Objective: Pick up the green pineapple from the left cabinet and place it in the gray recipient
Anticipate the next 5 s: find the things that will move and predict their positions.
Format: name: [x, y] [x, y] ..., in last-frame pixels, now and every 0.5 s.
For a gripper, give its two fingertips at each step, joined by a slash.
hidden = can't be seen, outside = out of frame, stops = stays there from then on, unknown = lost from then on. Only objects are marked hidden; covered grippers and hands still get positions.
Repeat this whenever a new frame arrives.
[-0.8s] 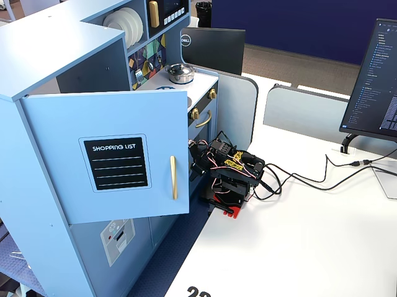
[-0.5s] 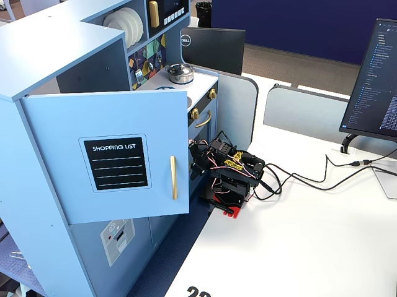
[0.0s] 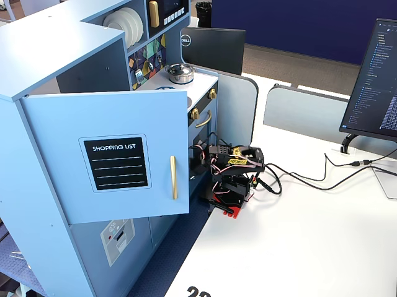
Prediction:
black robot gripper: [176, 183]/[173, 177] [165, 179]/[162, 169] [155, 174]/[150, 161] [143, 171]/[138, 157] [135, 169]/[132, 159] [151, 170]/[148, 161] [157, 134]/[161, 125] [153, 93]/[165, 88] [152, 94]/[164, 88] [152, 107]/[162, 98] [162, 135]/[166, 126]

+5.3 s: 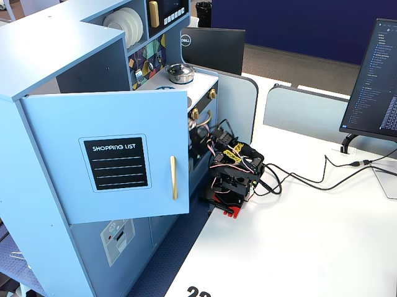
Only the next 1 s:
black robot gripper: [177, 167]/[174, 160] [185, 183]/[180, 179] [185, 185]/[181, 181]

